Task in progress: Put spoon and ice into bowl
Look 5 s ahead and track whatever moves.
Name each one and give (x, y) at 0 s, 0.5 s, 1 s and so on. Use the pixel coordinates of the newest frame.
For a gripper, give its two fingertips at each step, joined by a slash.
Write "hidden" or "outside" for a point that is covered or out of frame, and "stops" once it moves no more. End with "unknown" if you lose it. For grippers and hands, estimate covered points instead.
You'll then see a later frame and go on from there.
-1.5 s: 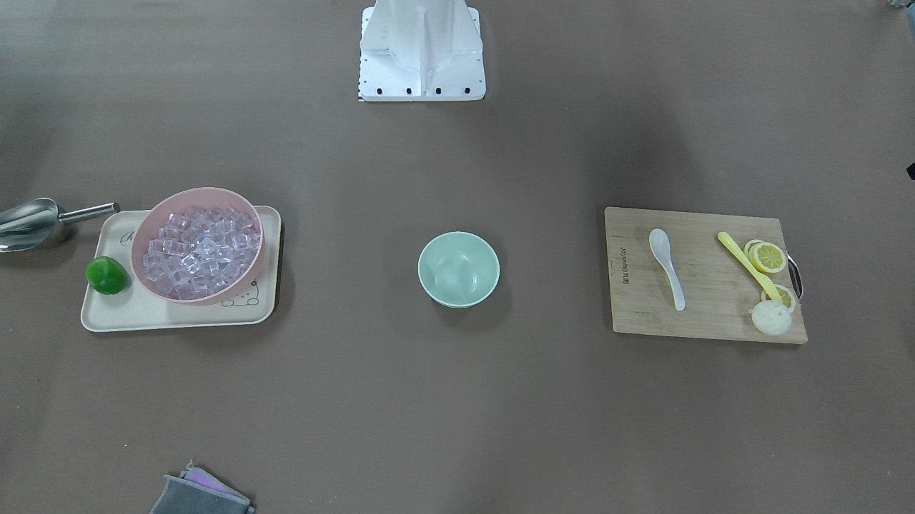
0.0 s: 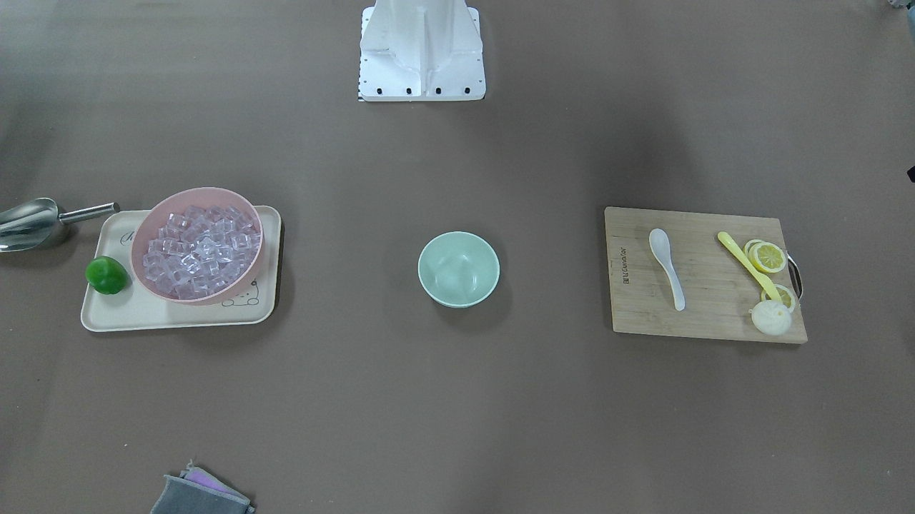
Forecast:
clear ice cube: (204, 246) (204, 246) (204, 246) (204, 246) (204, 246) (204, 246) (204, 246) (204, 246) (204, 246) (204, 246) (277, 231)
robot's left gripper: outside/(912, 179) outside/(911, 179) outside/(911, 181) outside/(904, 178) outside/(893, 183) (872, 230)/(820, 219) (790, 253)/(738, 244) (751, 267)/(702, 259) (737, 268)/(688, 260) (735, 269)/(686, 262) (707, 276)/(658, 270)
robot's right gripper: outside outside outside (25, 168)/outside (176, 159)/(134, 203) (199, 199)/(152, 237) (211, 226)/(166, 255) (222, 238)/(182, 264) (220, 246)/(196, 262) (217, 242)/(203, 252) (265, 232)/(250, 242)

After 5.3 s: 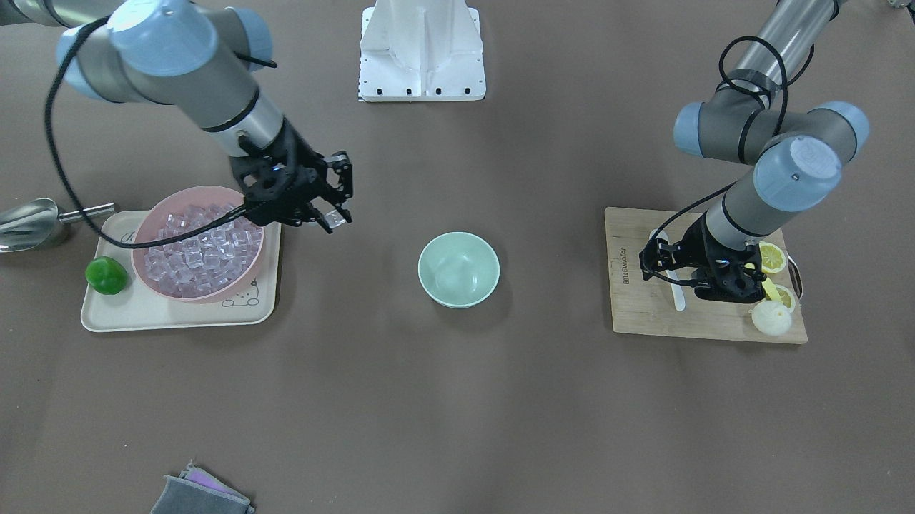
white spoon: (666, 266) (662, 267) (657, 268) (618, 267) (543, 264) (484, 264) (478, 275) (471, 285) stops
clear ice cube: (335, 220) (382, 227) (430, 235) (455, 246) (455, 263) (455, 276) stops
robot's left gripper: (691, 280)/(645, 275) (685, 285)/(648, 281) (663, 284)/(657, 283) (619, 286)/(616, 285) (543, 282)/(540, 282) (481, 284)/(477, 285) (500, 304)/(469, 304) (627, 284)/(576, 275) (793, 267)/(737, 252) (903, 231)/(844, 216) outside/(863, 208)
robot's right gripper: (350, 223)/(334, 232) (425, 231)/(410, 237) (458, 239)/(443, 245) (471, 235)/(436, 248) (381, 215)/(328, 239) (239, 205)/(185, 233) (175, 202)/(120, 230) (98, 214)/(38, 239) outside outside outside

